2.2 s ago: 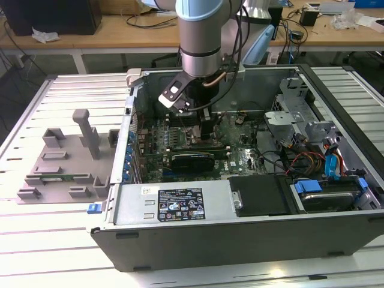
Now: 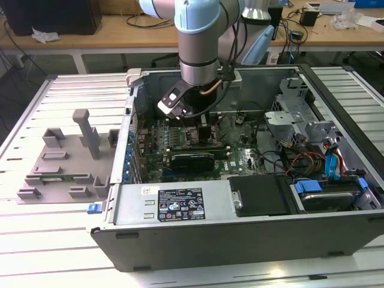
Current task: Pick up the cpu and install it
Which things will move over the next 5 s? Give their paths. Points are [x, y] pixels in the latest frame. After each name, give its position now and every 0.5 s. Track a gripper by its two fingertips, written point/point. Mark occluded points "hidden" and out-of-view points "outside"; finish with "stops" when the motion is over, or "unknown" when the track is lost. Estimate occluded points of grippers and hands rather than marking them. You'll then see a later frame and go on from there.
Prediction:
gripper: [203, 143]/[201, 131] [203, 143]/[201, 131] [202, 143]/[201, 131] [202, 142]/[201, 131] [202, 143]/[201, 131] [202, 143]/[201, 130] [203, 143]/[201, 129] [203, 140]/[201, 126] [203, 135]/[202, 121] stops

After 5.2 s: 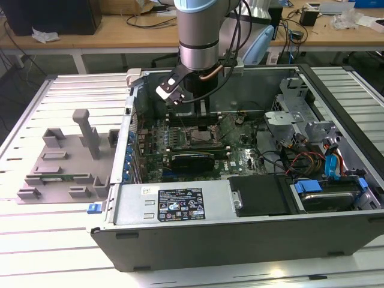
gripper: [203, 130]/[202, 126] [202, 128]/[202, 128] [202, 128]/[202, 128] [202, 128]/[202, 128] [202, 129]/[202, 129] [201, 132]/[201, 132] [201, 135]/[201, 135] stops

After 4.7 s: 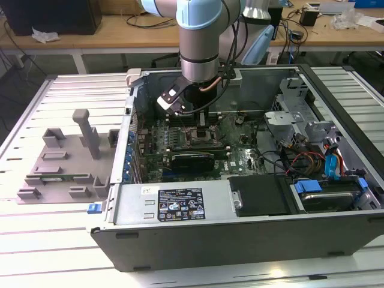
gripper: [201, 136]/[201, 136] [201, 135]/[201, 135] [201, 129]/[201, 129] [202, 122]/[202, 122] [202, 116]/[202, 116] [202, 115]/[202, 115] [202, 115]/[202, 115] [202, 115]/[202, 115] [202, 115]/[202, 114] [203, 112]/[203, 112] [208, 112]/[208, 112]

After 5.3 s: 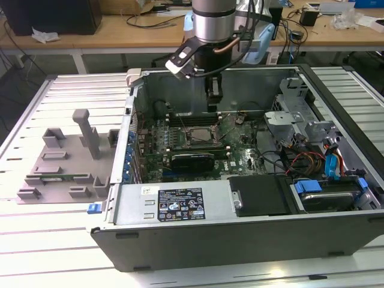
gripper: [213, 112]/[212, 112] [221, 112]/[221, 112] [236, 111]/[236, 111] [241, 113]/[241, 113] [242, 116]/[242, 116] [241, 121]/[241, 121] [240, 123]/[240, 123] [238, 124]/[238, 123] [236, 124]/[236, 123] [233, 124]/[233, 123] [230, 124]/[230, 123]

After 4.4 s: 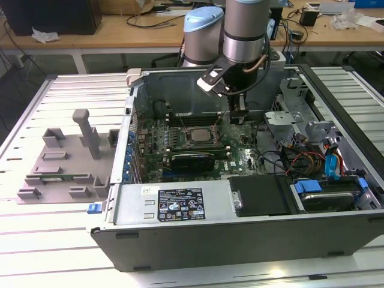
metal CPU socket retention frame: [222, 125] [220, 124] [218, 124] [217, 124] [216, 124] [215, 124] [214, 124] [210, 127] [207, 130] [204, 132] [201, 135]
gripper: [233, 124]/[233, 123] [231, 124]/[231, 123] [228, 124]/[228, 124] [226, 124]/[226, 124] [223, 124]/[223, 124] [222, 125]/[222, 124] [219, 125]/[219, 125] [219, 125]/[219, 125] [217, 125]/[217, 125] [206, 127]/[206, 127] [205, 127]/[205, 127]

